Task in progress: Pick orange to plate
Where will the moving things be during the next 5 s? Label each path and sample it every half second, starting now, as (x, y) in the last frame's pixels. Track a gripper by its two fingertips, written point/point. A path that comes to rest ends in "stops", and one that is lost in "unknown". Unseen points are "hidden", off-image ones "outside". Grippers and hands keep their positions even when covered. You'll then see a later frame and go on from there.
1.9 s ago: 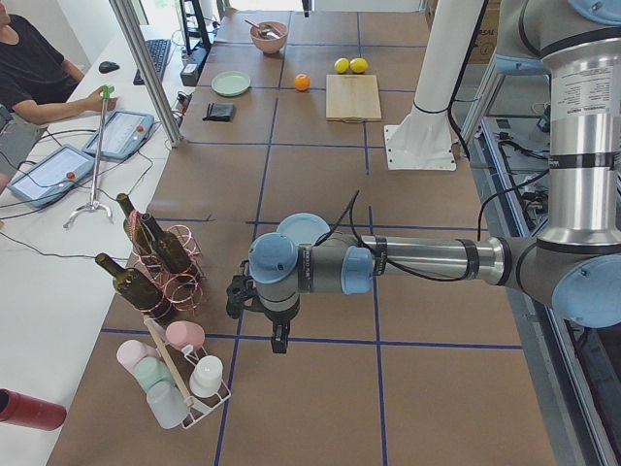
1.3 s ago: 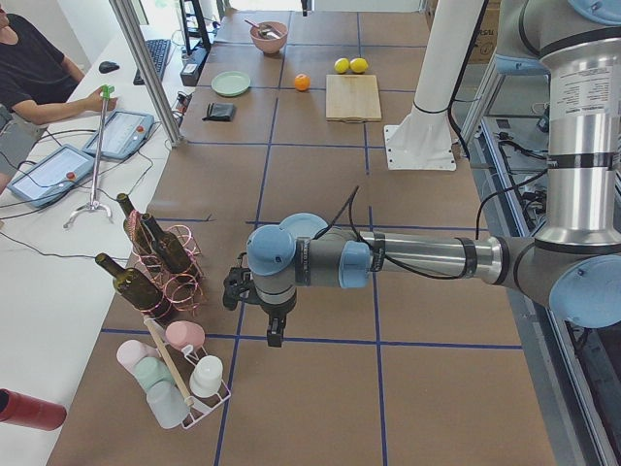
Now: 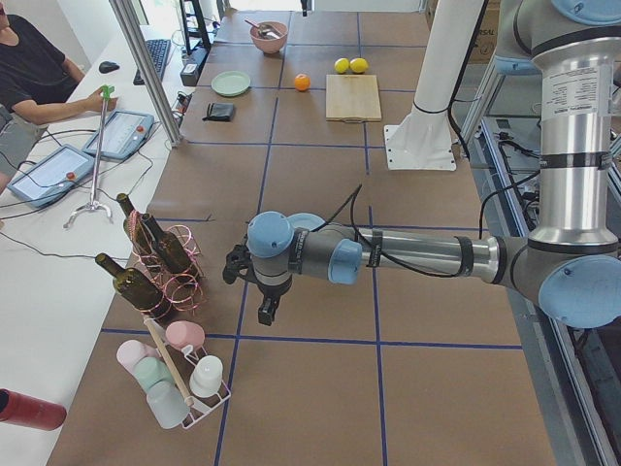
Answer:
light blue plate: (303, 237) (303, 237) (303, 237) (303, 237) (303, 230) (303, 223) (304, 216) (307, 182) (310, 149) (310, 140) (310, 141)
robot's left gripper: (271, 317)/(283, 285) (277, 281)/(291, 253) (291, 264)/(299, 238) (297, 264)/(305, 241) (298, 266)/(305, 245) (300, 257)/(302, 253) (299, 226)/(299, 225) (302, 166)/(302, 165) (310, 153)/(310, 152) (312, 156)/(312, 155) (313, 156)/(312, 146)

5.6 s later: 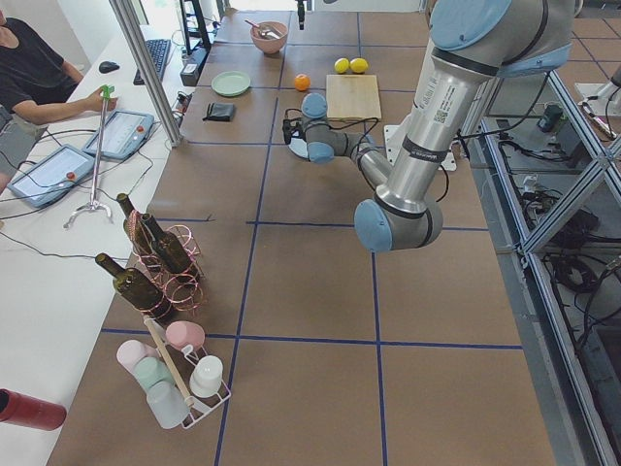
robot's right gripper: (302, 40)/(303, 35) (302, 67)/(303, 60) (303, 78)/(304, 69) (303, 81)/(304, 72) (300, 85)/(300, 75) (299, 87)/(299, 77) (300, 87)/(300, 78) (301, 88)/(301, 78) (301, 87)/(302, 79) (296, 94)/(300, 86) (298, 122)/(304, 115)

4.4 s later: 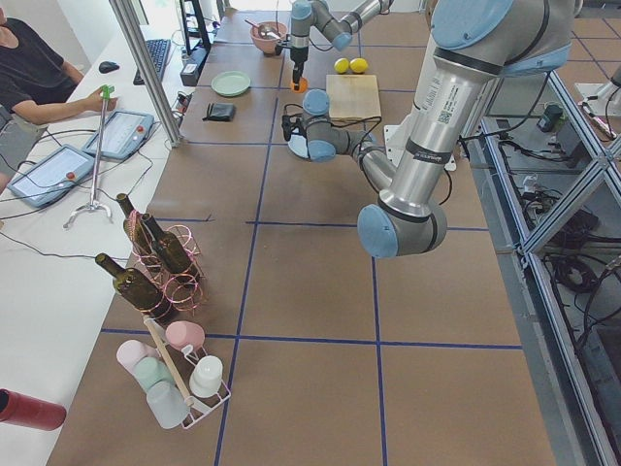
orange fruit: (299, 84) hidden hidden hidden hidden hidden hidden hidden hidden (309, 138) (309, 138)
robot's left gripper: (310, 153)/(307, 132) (310, 156)/(308, 134) (309, 158)/(308, 135) (309, 159)/(308, 136) (309, 159)/(308, 136) (309, 159)/(307, 136) (309, 159)/(308, 136) (309, 158)/(308, 135) (309, 158)/(308, 135) (309, 158)/(308, 135) (306, 166)/(305, 143)
robot's right gripper: (296, 90)/(299, 83) (298, 118)/(304, 111) (299, 133)/(305, 125) (303, 140)/(309, 131) (304, 140)/(309, 132) (303, 142)/(309, 133) (303, 142)/(308, 134) (303, 142)/(309, 134) (303, 142)/(310, 132) (303, 126)/(310, 118) (298, 87)/(306, 81)

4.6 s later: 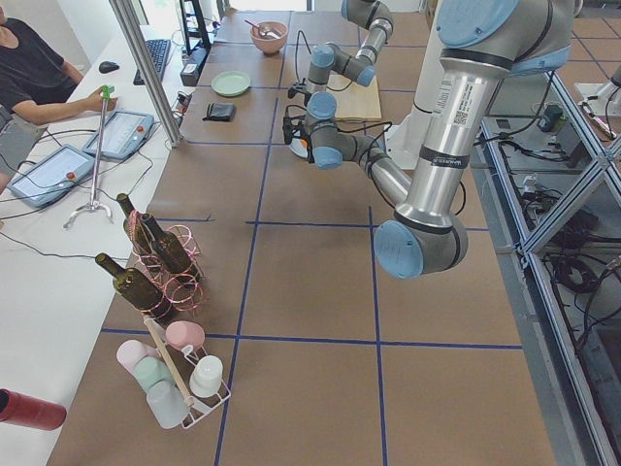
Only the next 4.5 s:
robot's left gripper: (309, 158)/(308, 135) (304, 170)/(304, 147) (283, 212)/(290, 188) (247, 263)/(264, 237) (243, 289)/(258, 256) (268, 296)/(278, 261) (269, 301)/(281, 266) (271, 321)/(282, 286) (283, 332)/(293, 297) (291, 334)/(300, 299)
robot's right gripper: (303, 121)/(310, 113) (297, 84)/(305, 78) (293, 60)/(297, 51) (292, 28)/(293, 18) (301, 9)/(300, 1) (306, 8)/(305, 1) (305, 10)/(304, 2) stops

